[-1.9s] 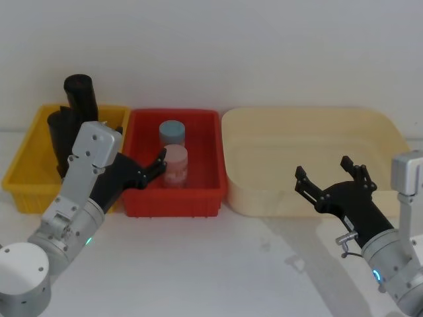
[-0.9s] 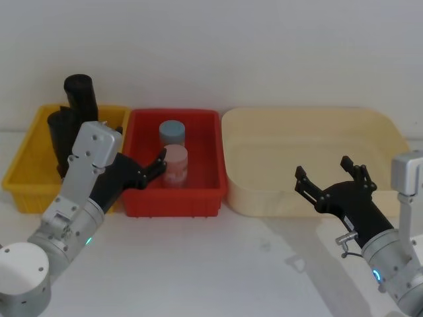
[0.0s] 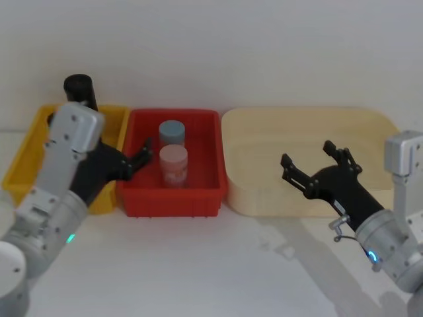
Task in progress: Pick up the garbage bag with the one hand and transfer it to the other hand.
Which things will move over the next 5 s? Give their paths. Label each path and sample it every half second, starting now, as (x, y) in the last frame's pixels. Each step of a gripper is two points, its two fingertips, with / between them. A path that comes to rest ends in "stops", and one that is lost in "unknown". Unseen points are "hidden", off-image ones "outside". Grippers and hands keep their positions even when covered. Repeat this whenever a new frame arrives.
left gripper: (100, 117)/(149, 141) (21, 106)/(75, 135) (2, 96)/(54, 120) (4, 100)/(54, 121) (17, 109)/(59, 130) (31, 120)/(66, 139) (45, 124)/(80, 141) (59, 124)/(94, 140) (68, 123)/(103, 139) (70, 123)/(106, 139) (71, 123)/(107, 139)
right gripper: (286, 158)/(328, 144) (235, 130)/(273, 113) (191, 117)/(227, 97) (172, 121)/(208, 100) (167, 127)/(202, 105) (163, 132)/(197, 111) (162, 140)/(194, 118) (162, 148)/(193, 126) (160, 155)/(191, 133) (156, 159)/(185, 136) (156, 162)/(184, 139)

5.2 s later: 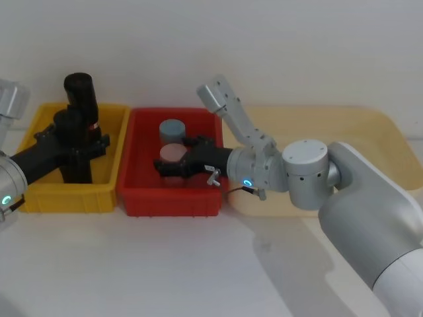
black garbage bag roll: (73, 148) (75, 149) (79, 150) (78, 149) (80, 127) (112, 85) (171, 76) (233, 77) (266, 79) (276, 81) (279, 81)
pink-lidded jar: (174, 166) (174, 166) (174, 166) (174, 165) (175, 143) (205, 96) (264, 86) (316, 123) (337, 160) stops
left gripper: (71, 123)/(107, 139) (72, 125)/(104, 138) (73, 127)/(97, 135) (72, 126)/(97, 134) (73, 100)/(100, 110) (103, 56)/(131, 66) (163, 46)/(189, 57) (227, 48)/(251, 58) (263, 49)/(286, 60) (273, 51)/(297, 62) (277, 51)/(300, 62)
right gripper: (157, 164)/(184, 141) (158, 167)/(183, 146) (161, 166)/(181, 149) (161, 166)/(181, 149) (162, 142)/(184, 125) (192, 92)/(217, 77) (251, 82)/(276, 68) (308, 108)/(339, 95) (334, 129)/(373, 117) (330, 132)/(370, 118) (297, 127)/(334, 109)

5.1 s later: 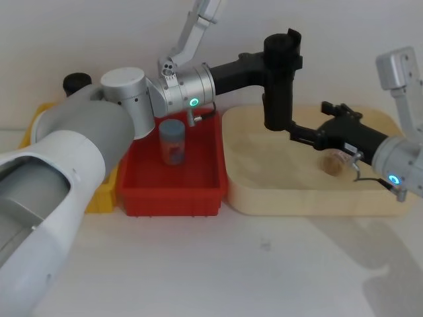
black garbage bag roll: (280, 81) (280, 81) (280, 81) (280, 81) (280, 81) (280, 81) (280, 81) (280, 81) (292, 80) (313, 78) (319, 125)
right gripper: (289, 125)/(325, 106) (260, 116)/(295, 98) (263, 107)/(302, 90) (261, 105)/(300, 88) (256, 102)/(293, 86) (256, 96)/(286, 84) (259, 94)/(283, 85) (259, 94)/(282, 85) (271, 92)/(296, 84) (292, 90)/(318, 82) (314, 94)/(340, 88)

